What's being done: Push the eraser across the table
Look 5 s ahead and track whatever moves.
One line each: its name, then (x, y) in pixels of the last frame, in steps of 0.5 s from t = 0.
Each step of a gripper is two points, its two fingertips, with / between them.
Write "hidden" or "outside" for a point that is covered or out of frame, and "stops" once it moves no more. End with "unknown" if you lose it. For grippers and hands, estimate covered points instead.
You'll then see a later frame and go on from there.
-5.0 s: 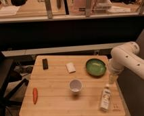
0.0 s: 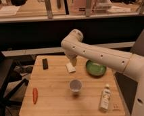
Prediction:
robot's right gripper: (75, 66)/(67, 53) (71, 63)/(62, 51) (67, 61)/(58, 49) (65, 59)/(56, 48) (64, 58)/(55, 47) (62, 57)/(56, 48) (59, 54)/(57, 52) (58, 54)/(57, 53) (57, 55)/(57, 54) (57, 55)/(57, 54) (58, 56)/(56, 53)

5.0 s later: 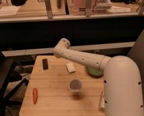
robot's right gripper: (58, 56)/(56, 53) (58, 58)/(55, 53) (58, 58)/(55, 54) (57, 58)/(56, 56) (58, 59)/(57, 58) (59, 61)/(58, 60) (60, 62)/(59, 61) (60, 62)/(59, 61) (59, 62)/(58, 61) (58, 63)/(57, 62) (57, 62)/(56, 61)

